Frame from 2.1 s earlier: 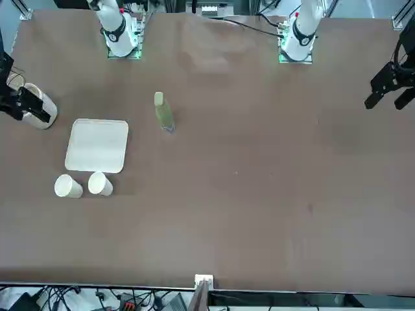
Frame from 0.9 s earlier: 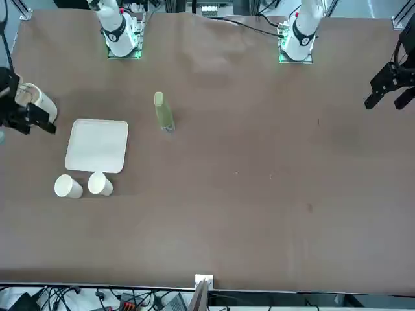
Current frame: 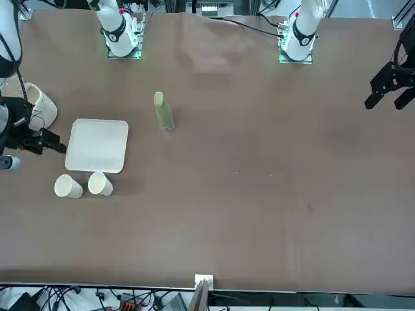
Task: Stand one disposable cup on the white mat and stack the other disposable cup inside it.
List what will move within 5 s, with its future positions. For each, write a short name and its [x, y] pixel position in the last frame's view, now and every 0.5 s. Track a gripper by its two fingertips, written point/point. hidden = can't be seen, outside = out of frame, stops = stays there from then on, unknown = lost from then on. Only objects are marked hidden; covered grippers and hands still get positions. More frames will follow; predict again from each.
white disposable cup: [101, 184] [101, 184] [101, 184] [101, 184] [101, 184] [101, 184] [99, 185] [89, 167] [90, 152] [94, 139] [97, 138]
left gripper: [65, 152]/[41, 153] [71, 158]/[47, 161] [86, 176]/[66, 179] [95, 177]/[79, 180] [104, 178]/[92, 180] [112, 179]/[104, 181] [109, 179]/[103, 180] [101, 161]/[95, 163] [102, 145]/[96, 147] [106, 132]/[100, 134] [107, 133]/[100, 135]

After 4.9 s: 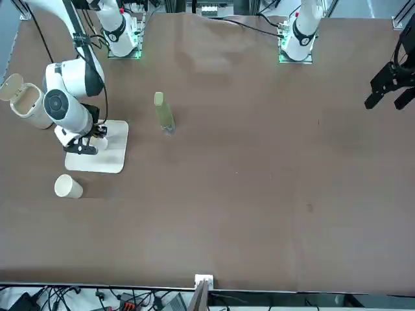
white disposable cup: [68, 187] [68, 187] [68, 187] [68, 187] [68, 187] [68, 187] [68, 189] [61, 189] [54, 171] [61, 156] [73, 143]
left gripper: [107, 133]/[101, 135] [105, 137]/[95, 137] [95, 148]/[82, 147] [83, 167]/[68, 166] [85, 181]/[69, 181] [83, 186]/[70, 187] [80, 188]/[71, 188] [71, 186]/[65, 186] [65, 167]/[58, 167] [72, 151]/[66, 151] [84, 138]/[77, 138]

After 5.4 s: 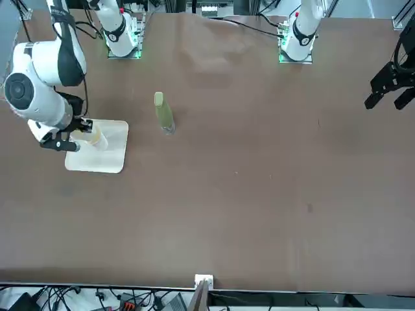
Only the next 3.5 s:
white disposable cup: [82, 133] [88, 135] [94, 136] stops
left gripper: [92, 128]/[86, 129] [94, 129]/[86, 129] [97, 129]/[86, 128] [87, 130]/[71, 128] [73, 130]/[52, 127] [60, 131]/[35, 126] [61, 128]/[36, 123] [61, 122]/[36, 118]

